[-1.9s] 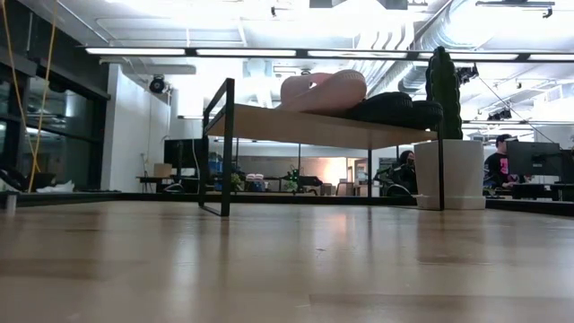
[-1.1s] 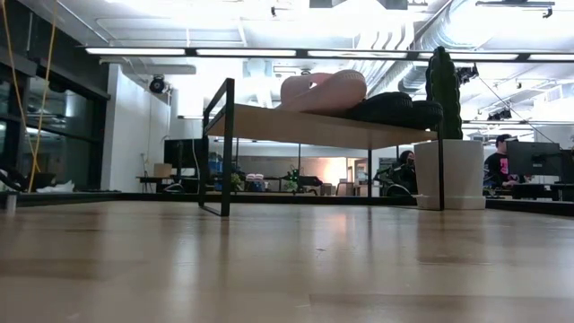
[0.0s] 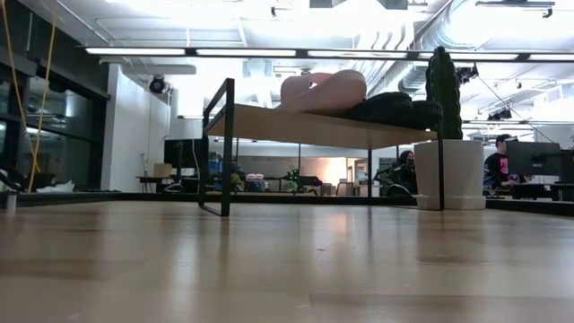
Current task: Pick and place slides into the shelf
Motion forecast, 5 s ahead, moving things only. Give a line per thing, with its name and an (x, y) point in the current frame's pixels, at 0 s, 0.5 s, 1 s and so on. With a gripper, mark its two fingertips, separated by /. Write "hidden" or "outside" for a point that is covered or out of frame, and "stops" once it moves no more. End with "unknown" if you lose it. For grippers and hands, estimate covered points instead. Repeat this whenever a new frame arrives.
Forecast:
pink slide sandal: hidden hidden hidden (128, 2) hidden (252, 15) (270, 25) (265, 40) (261, 52) (260, 56) (261, 60)
robot's right gripper: outside outside outside outside outside outside outside (289, 2)/(288, 1) (283, 21)/(283, 21) (282, 25)/(281, 24) (280, 41)/(279, 40)

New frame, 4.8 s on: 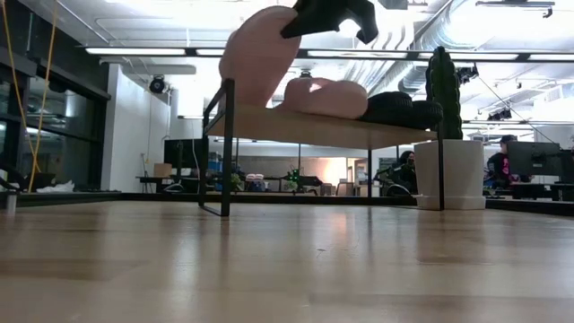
pink slide sandal: (259, 58) (263, 62) (267, 65) (271, 68) stops
robot's right gripper: (281, 32)/(280, 31) (283, 49)/(282, 49) (294, 60)/(293, 59) (300, 60)/(297, 59) (307, 64)/(297, 63) (308, 64)/(297, 64) (316, 33)/(301, 38) (298, 18)/(290, 22) (289, 29)/(289, 29) (282, 46)/(282, 46) (272, 79)/(272, 79)

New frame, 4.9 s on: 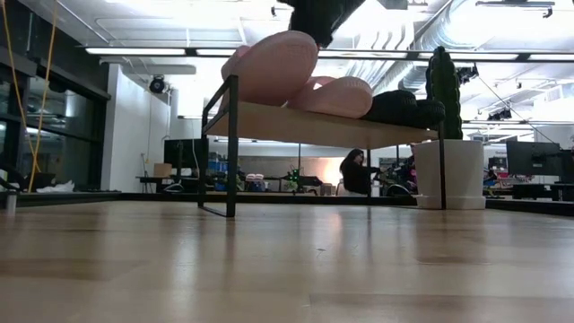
pink slide sandal: (270, 70) (272, 73) (274, 76) (274, 82) (274, 82) (279, 80) stops
robot's right gripper: (274, 71)/(274, 71) (276, 87)/(276, 87) (276, 103)/(276, 103) (277, 111)/(277, 111) (278, 111)/(278, 111) (283, 102)/(283, 102) (285, 95)/(285, 95) (289, 79)/(289, 79) (293, 54)/(293, 54) outside outside

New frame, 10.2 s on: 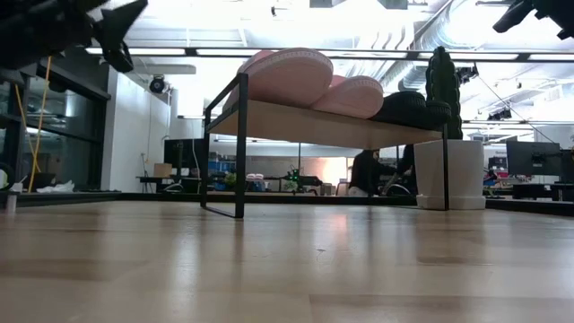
robot's left gripper: outside outside (156, 20)/(156, 20) (160, 49)/(160, 49) (160, 78)/(160, 78) (159, 91)/(159, 91) (158, 98)/(158, 98) stops
robot's right gripper: outside outside outside (461, 33)/(461, 33) (460, 64)/(460, 64) (458, 77)/(458, 77) (463, 76)/(463, 76) stops

